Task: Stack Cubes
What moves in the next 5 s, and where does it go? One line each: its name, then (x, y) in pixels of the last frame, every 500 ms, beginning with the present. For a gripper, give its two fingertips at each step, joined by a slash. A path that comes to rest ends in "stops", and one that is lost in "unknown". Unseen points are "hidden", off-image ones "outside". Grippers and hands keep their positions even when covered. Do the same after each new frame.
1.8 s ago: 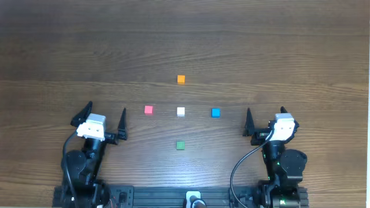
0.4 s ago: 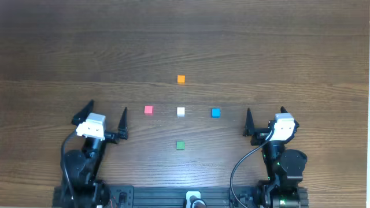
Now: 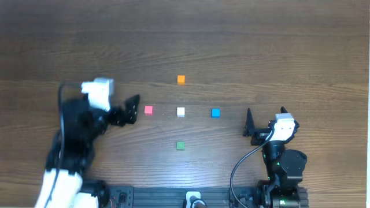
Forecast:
robot's left gripper: (109, 92)/(136, 98) (133, 94)/(158, 93) (140, 108)/(164, 109) (143, 109)/(157, 109) (145, 109)/(154, 109) (147, 109)/(152, 109) (161, 95)/(166, 95) (180, 104)/(186, 104) (179, 107)/(185, 107) stops

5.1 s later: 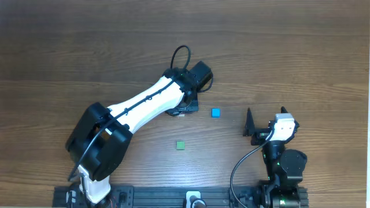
robot's left gripper: (179, 109)/(184, 109) (179, 109)/(184, 109) (179, 109)/(185, 109) (177, 109)/(186, 108) (173, 90)/(193, 88) (174, 78)/(191, 76) (179, 80)/(187, 80) (180, 81)/(185, 80) (179, 76)/(185, 76) (184, 102)/(190, 102) (179, 108)/(185, 108)

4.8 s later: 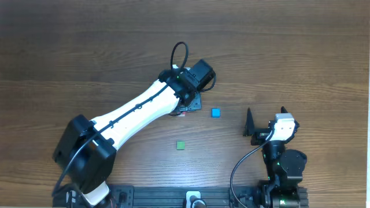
robot's left gripper: (182, 105)/(188, 104) (178, 110)/(184, 109) (179, 108)/(185, 108) (179, 108)/(184, 107) (178, 108)/(184, 108) (178, 108)/(184, 108) (176, 108)/(188, 106) (144, 74)/(170, 62) (92, 54)/(118, 41) (73, 84)/(105, 81) (79, 103)/(110, 103)

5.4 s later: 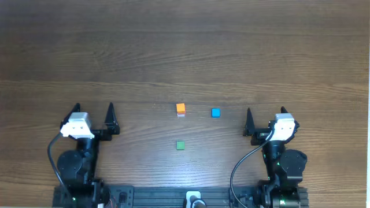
robot's right gripper: (251, 109)/(283, 107) (251, 109)/(283, 107) (251, 109)/(283, 107) (252, 107)/(283, 105) (234, 103)/(260, 98) (190, 118)/(214, 111) (172, 142)/(198, 137) (171, 142)/(198, 140) (171, 144)/(197, 146) (172, 146)/(197, 146) (173, 146)/(193, 146)

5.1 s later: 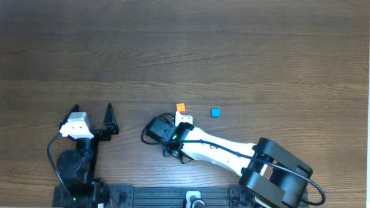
robot's right gripper: (173, 146)/(193, 146) (175, 146)/(190, 146) (177, 146)/(186, 146) (179, 146)/(185, 146) (183, 143)/(188, 143) (181, 106)/(186, 106) (181, 109)/(185, 109) (180, 107)/(184, 106) stops

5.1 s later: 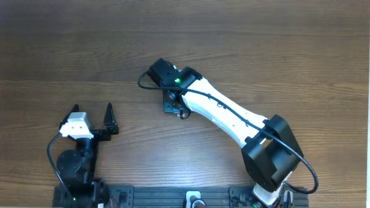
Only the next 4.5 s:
robot's right gripper: (179, 106)/(185, 105) (179, 106)/(186, 105) (173, 106)/(192, 105) (175, 90)/(203, 89) (206, 91)/(234, 94) (205, 110)/(230, 110) (207, 112)/(226, 111) (211, 112)/(220, 111) (214, 111)/(218, 111) (211, 90)/(216, 90)

